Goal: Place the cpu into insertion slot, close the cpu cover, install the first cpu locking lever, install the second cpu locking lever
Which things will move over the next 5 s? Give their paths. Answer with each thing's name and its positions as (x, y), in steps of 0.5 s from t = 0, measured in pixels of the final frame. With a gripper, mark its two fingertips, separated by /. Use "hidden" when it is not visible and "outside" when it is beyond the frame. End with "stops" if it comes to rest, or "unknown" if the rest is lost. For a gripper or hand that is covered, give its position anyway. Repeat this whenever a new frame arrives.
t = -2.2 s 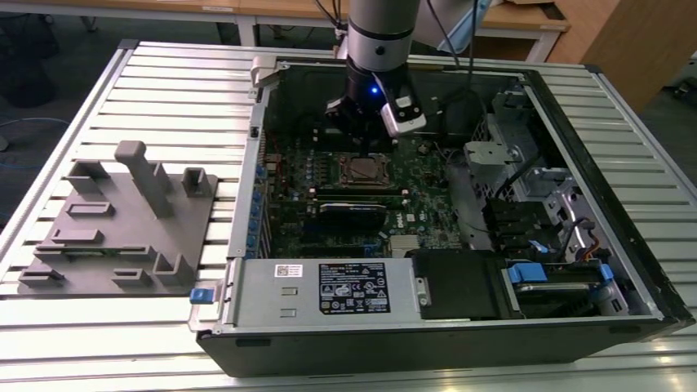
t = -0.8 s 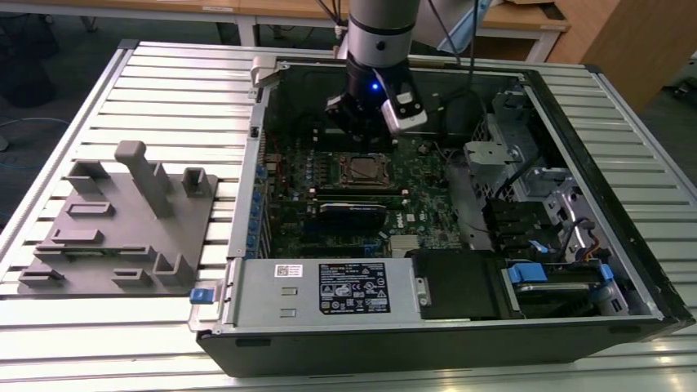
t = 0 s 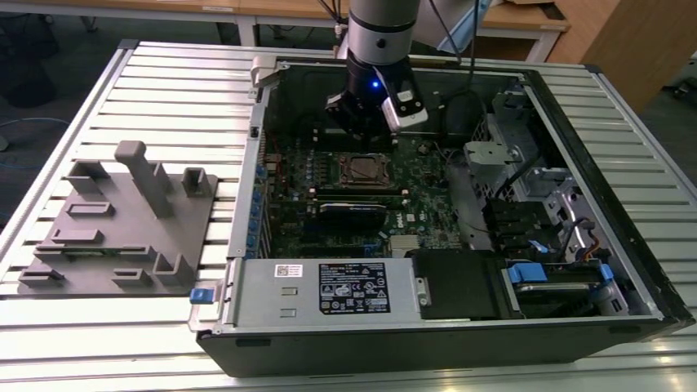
gripper: (365, 156)/(365, 156) (365, 157)/(365, 157) (365, 158)/(365, 158) (365, 158)/(365, 158) (366, 159)/(366, 159) (366, 159)/(366, 159) (366, 159)/(366, 159) (366, 161)/(366, 161) (367, 164)/(367, 164) (367, 168)/(367, 168) (368, 171)/(368, 171)

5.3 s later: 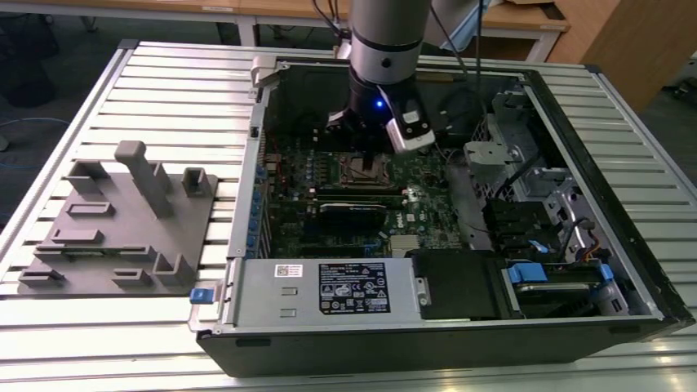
gripper: (368, 174)/(368, 174) (368, 177)/(368, 177) (365, 178)/(365, 178) (362, 180)/(362, 180) (358, 182)/(358, 182) (357, 186)/(357, 186) (356, 189)/(356, 189) stops

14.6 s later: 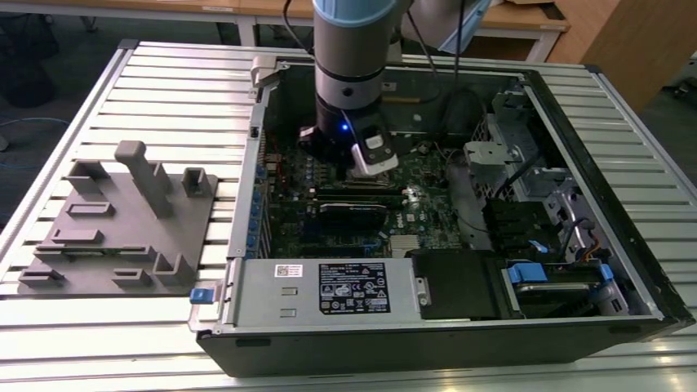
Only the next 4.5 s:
gripper: (344, 183)/(343, 183) (345, 179)/(345, 179) (347, 175)/(347, 175) (351, 173)/(351, 173) (355, 173)/(355, 173) (355, 176)/(355, 176) stops

